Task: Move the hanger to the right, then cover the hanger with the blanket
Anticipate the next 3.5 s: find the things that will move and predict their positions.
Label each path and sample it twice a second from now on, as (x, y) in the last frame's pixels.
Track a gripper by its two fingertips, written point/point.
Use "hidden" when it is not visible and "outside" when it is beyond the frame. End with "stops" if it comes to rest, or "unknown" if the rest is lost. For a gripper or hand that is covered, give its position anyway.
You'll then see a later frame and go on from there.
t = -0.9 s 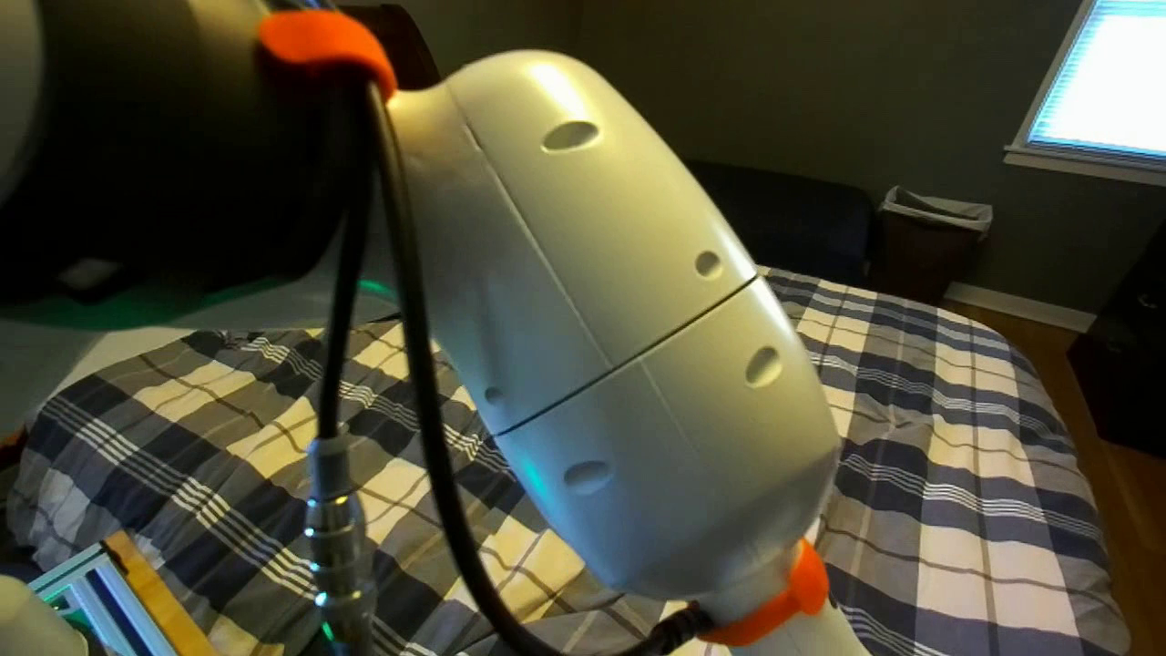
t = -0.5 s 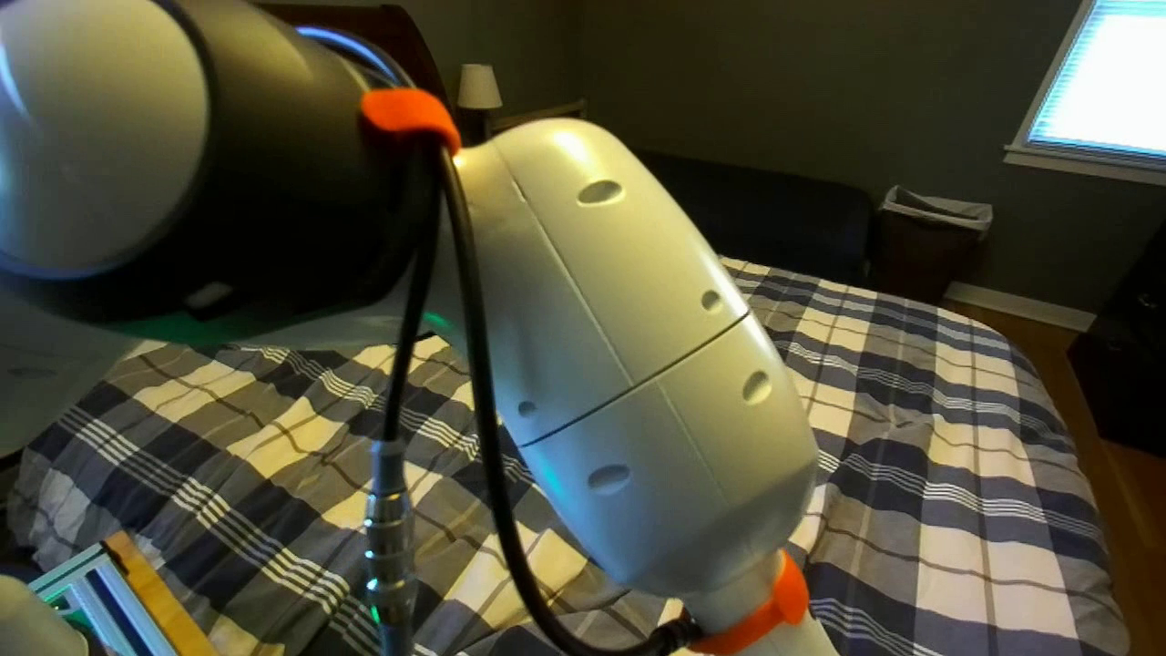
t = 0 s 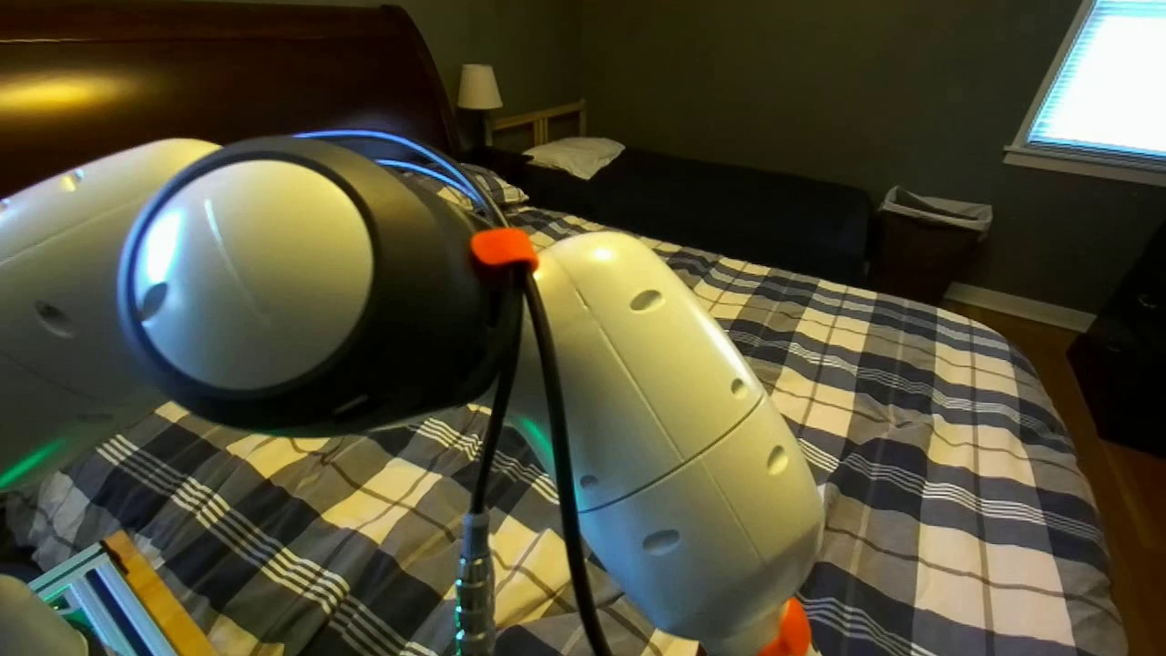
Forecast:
gripper: outside outside outside outside outside outside outside/(877, 626) (891, 653)/(826, 556)

